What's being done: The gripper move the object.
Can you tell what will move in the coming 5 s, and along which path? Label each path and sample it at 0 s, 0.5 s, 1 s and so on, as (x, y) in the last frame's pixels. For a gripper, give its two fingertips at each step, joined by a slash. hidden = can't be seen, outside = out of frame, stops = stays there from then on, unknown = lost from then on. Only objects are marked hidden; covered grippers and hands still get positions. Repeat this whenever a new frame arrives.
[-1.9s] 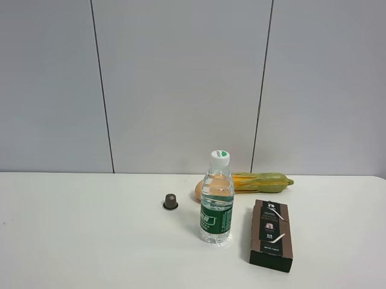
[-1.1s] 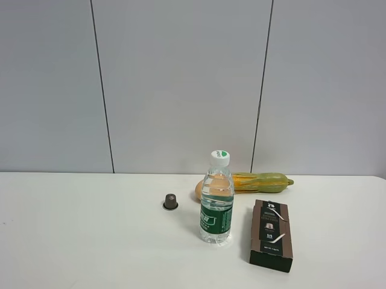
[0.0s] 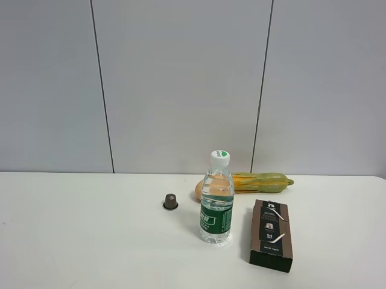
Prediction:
black robot gripper: outside outside (311, 192)/(302, 182) (278, 222)/(265, 212) (258, 237)/(239, 221) (236, 244)/(225, 225) (220, 239)/(210, 217) (211, 230)/(201, 205) (196, 219)/(187, 196) (197, 225)/(192, 200) (196, 220)/(194, 195)

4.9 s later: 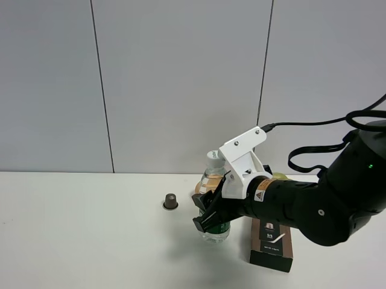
clear water bottle with green label: (215, 198) (218, 184) (209, 137) (184, 84) (160, 77) (152, 122) (159, 137) (162, 148) (162, 154) (166, 147) (170, 145)
black robot gripper: (196, 223)/(194, 198) (198, 207)/(195, 184) (187, 143)/(194, 126) (157, 70)/(170, 56) (128, 59)/(142, 46) (121, 114)/(133, 101) (130, 132)/(142, 119) (134, 143)/(146, 130) (135, 151)/(146, 138) (141, 147)/(151, 134) (145, 148)/(155, 134)

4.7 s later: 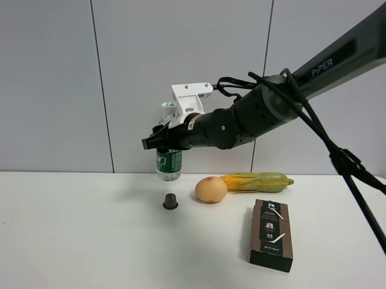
clear water bottle with green label: (169, 143) (171, 147) (173, 152) (175, 154) (175, 153) (175, 157) stops
black robot gripper: (144, 144)/(154, 130) (146, 151)/(156, 137) (149, 158)/(158, 145) (151, 160)/(160, 147) (151, 156)/(161, 143) (150, 152)/(159, 140) (147, 138)/(156, 126) (145, 101)/(152, 88) (146, 73)/(151, 60) outside outside

